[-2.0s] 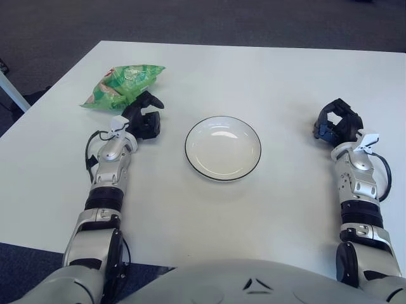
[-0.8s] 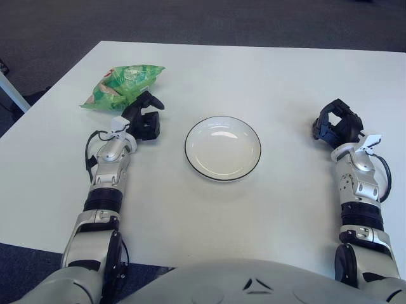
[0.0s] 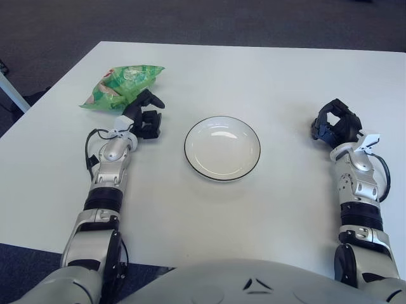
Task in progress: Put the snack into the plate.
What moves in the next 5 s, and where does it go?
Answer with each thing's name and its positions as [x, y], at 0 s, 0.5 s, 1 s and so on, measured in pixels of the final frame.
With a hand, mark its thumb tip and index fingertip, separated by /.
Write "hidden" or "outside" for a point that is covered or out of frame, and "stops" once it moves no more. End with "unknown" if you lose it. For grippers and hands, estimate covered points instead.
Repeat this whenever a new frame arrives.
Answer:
left robot hand: [160, 113]/[164, 107] [157, 111]/[160, 105] [154, 103]/[155, 94] [152, 95]/[149, 82] [151, 88]/[145, 72] [151, 90]/[146, 74] [152, 91]/[147, 75] [152, 81]/[146, 65] [150, 65]/[144, 47] [156, 72]/[149, 52] [160, 74]/[150, 51]

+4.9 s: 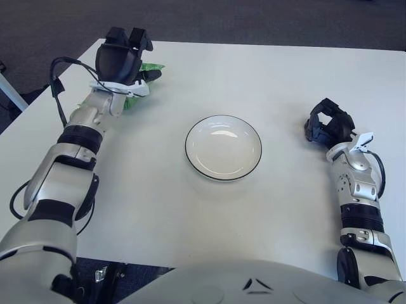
green bag of chips: [121, 85] [121, 85] [121, 85] [120, 86] [115, 88] [106, 92] [101, 94] [93, 100] [102, 99] [115, 96] [137, 93]
left robot hand: [160, 73]/[151, 50] [158, 77]/[147, 53] [156, 81]/[144, 57] [152, 84]/[137, 62] [146, 87]/[129, 65] [138, 90]/[120, 65] [131, 94]/[117, 72] [125, 102]/[112, 79] [130, 100]/[123, 79] [139, 95]/[139, 77] [153, 94]/[158, 76]

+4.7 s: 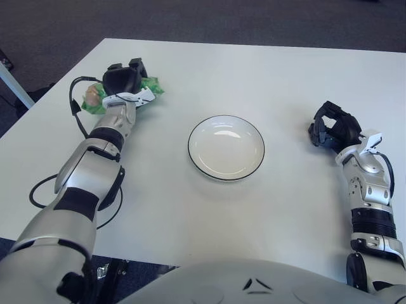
green bag of chips: [121, 94] [148, 92] [175, 90] [192, 92] [196, 99] [199, 106] [199, 106] [198, 105] stops
left robot hand: [142, 94]/[145, 77] [161, 93]/[167, 76] [180, 93]/[188, 75] [195, 98]/[205, 79] [204, 109]/[215, 93] [213, 120]/[225, 106] [200, 117]/[214, 105] [197, 112]/[205, 85] [195, 104]/[197, 65] [195, 109]/[196, 73] [195, 113]/[196, 82]

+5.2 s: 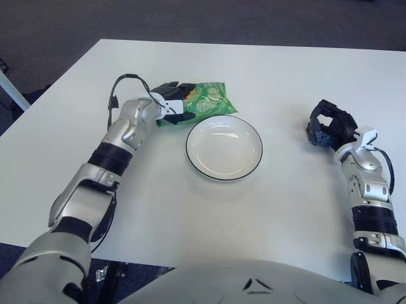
green bag of chips: [195, 103] [199, 104] [202, 105] [204, 102] [198, 97] [191, 93] [186, 90] [184, 89] [184, 89] [190, 87] [200, 78]
left robot hand: [195, 115]/[195, 85] [197, 113]/[201, 87] [200, 111]/[205, 88] [202, 111]/[206, 86] [197, 110]/[197, 82] [190, 110]/[186, 79] [184, 107]/[179, 78] [179, 105]/[176, 77] [177, 104]/[178, 76] [180, 101]/[185, 72] [187, 91]/[195, 60]

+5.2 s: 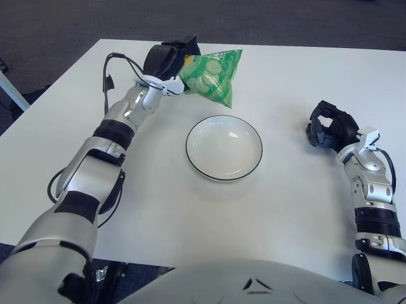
green bag of chips: [204, 74] [215, 79] [227, 101] [232, 120] [233, 132] [232, 142] [231, 145] stops
left robot hand: [189, 88]/[199, 56] [195, 91]/[211, 59] [201, 105]/[225, 76] [205, 119]/[233, 94] [206, 128]/[237, 108] [206, 135]/[237, 119] [203, 141]/[236, 126] [199, 148]/[236, 130] [195, 156]/[245, 137] [195, 155]/[254, 121] [191, 145]/[256, 101]

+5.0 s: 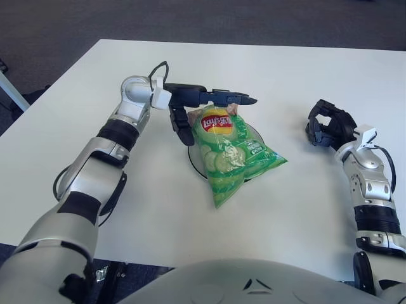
left robot hand: [191, 145]/[256, 101] [179, 130]/[229, 88] [167, 116]/[201, 74] [159, 103]/[179, 66] [164, 101]/[177, 79] [170, 99]/[174, 93] [168, 98]/[170, 94] [166, 97]/[167, 93] stops
right robot hand: [308, 125]/[311, 122] [307, 125]/[311, 121] [307, 125]/[310, 121] [308, 125]/[311, 121] [310, 126]/[314, 122] [313, 127]/[317, 123] [314, 127]/[319, 123] [315, 126]/[321, 123] [319, 125]/[326, 123] [322, 123]/[330, 123] [318, 118]/[326, 123]

